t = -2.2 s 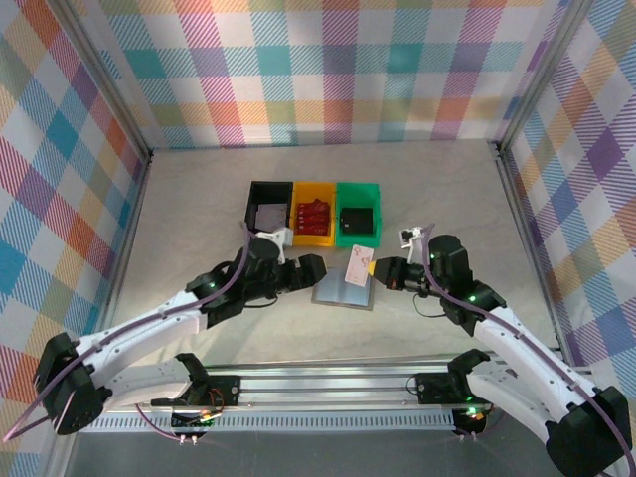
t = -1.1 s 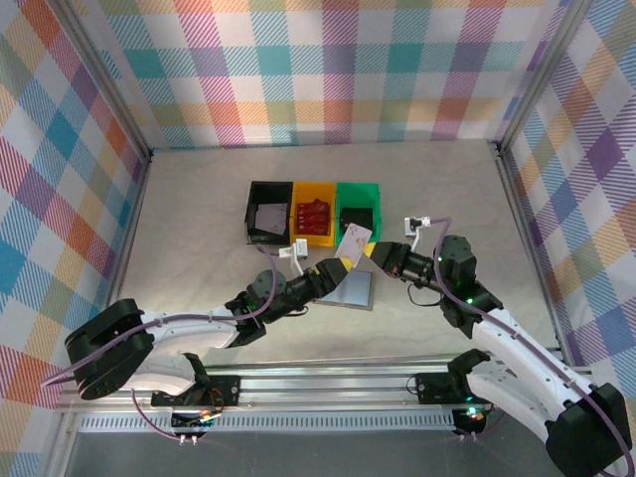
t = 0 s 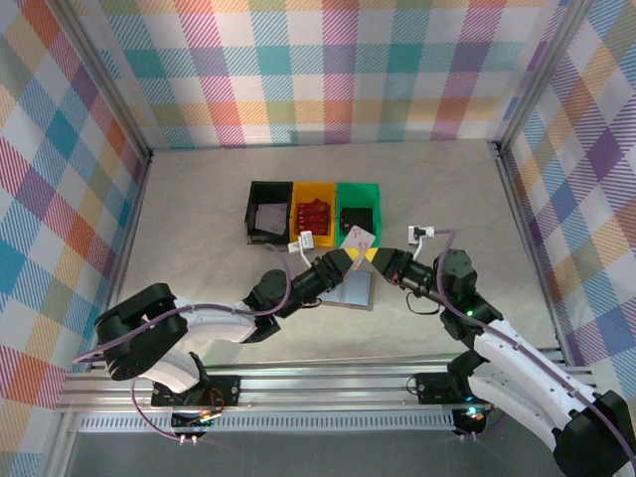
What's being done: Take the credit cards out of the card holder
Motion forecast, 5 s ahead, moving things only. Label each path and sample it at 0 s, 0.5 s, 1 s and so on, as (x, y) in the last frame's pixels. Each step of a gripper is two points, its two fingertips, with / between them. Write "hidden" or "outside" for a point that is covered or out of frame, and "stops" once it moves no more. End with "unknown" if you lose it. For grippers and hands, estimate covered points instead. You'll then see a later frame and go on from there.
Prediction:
pale pink credit card: (355, 247) (356, 248) (357, 249) (348, 248) (312, 237) (279, 234) (261, 215) (262, 207) (266, 207) (269, 212) (270, 215)
robot's left gripper: (357, 253)/(358, 250) (356, 252)/(357, 250) (355, 252)/(355, 252) (351, 250)/(351, 250) (302, 235)/(303, 234) (283, 238)/(283, 238) (263, 215)/(264, 215) (264, 207)/(265, 207) (271, 207)/(272, 207) (277, 212)/(277, 212) (273, 214)/(278, 213)
robot's right gripper: (370, 249)/(370, 249) (373, 250)/(373, 250) (372, 250)/(372, 250) (372, 252)/(382, 260) (375, 254)/(396, 266) (375, 258)/(397, 268) (373, 263)/(397, 270) stops

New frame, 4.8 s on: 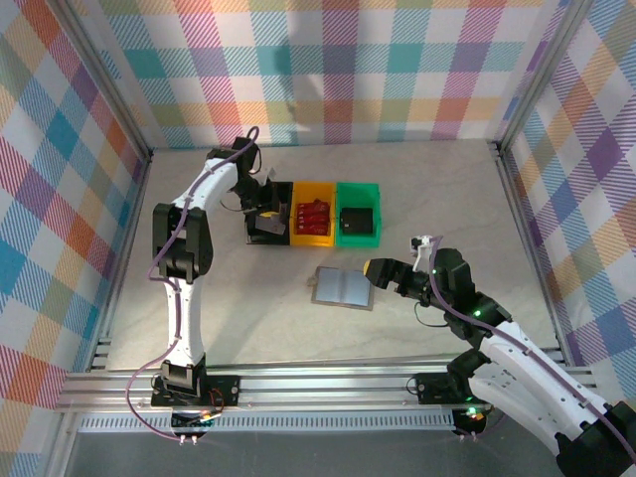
robot's left gripper: (276, 214)/(278, 214) (270, 209)/(279, 208) (265, 198)/(277, 197) (250, 173)/(275, 170) (218, 171)/(254, 166) (207, 196)/(244, 189) (198, 212)/(236, 204) (198, 229)/(236, 223) (197, 241)/(236, 238) (194, 249)/(232, 246) (183, 253)/(220, 248)
robot's right gripper: (369, 263)/(393, 269) (368, 263)/(392, 269) (368, 263)/(392, 269) (371, 263)/(395, 268) (383, 249)/(412, 257) (401, 237)/(432, 252) (409, 222)/(447, 230) (417, 230)/(456, 226) (419, 235)/(455, 232) (424, 233)/(457, 234) (424, 231)/(457, 232)

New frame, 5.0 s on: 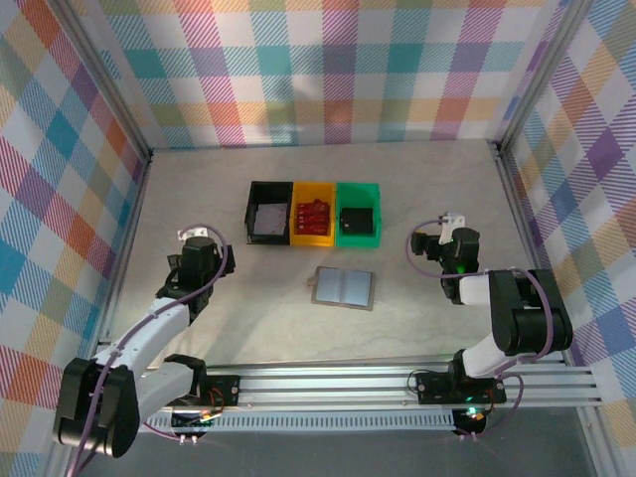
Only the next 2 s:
robot's left gripper: (183, 253)/(220, 248) (186, 245)/(220, 239) (197, 238)/(229, 233) (202, 236)/(235, 234) (202, 236)/(235, 234)

